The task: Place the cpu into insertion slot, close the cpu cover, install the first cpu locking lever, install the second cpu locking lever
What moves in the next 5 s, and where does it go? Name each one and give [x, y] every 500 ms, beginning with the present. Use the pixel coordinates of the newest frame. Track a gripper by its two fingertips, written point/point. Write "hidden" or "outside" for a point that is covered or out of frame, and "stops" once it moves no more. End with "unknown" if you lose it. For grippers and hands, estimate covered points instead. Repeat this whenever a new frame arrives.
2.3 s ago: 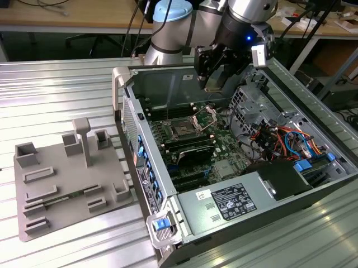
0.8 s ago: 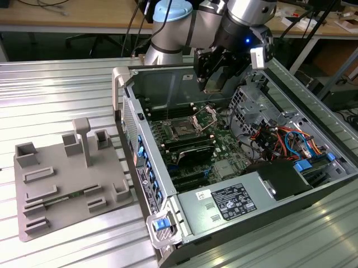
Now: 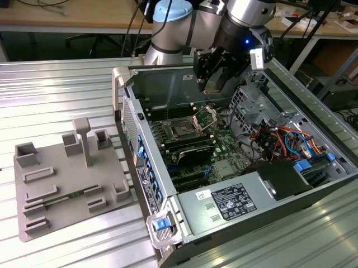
square CPU chip: [211, 88] [211, 89] [210, 89] [210, 90] [210, 90] [209, 91] [209, 92] [208, 93] [206, 94] stops
gripper: [218, 88]/[202, 89] [217, 88]/[201, 89] [217, 89]/[201, 90] [217, 89]/[201, 90] [217, 90]/[201, 91] [216, 91]/[200, 92] [215, 92]/[200, 93] [214, 93]/[198, 94] [213, 94]/[197, 96] stops

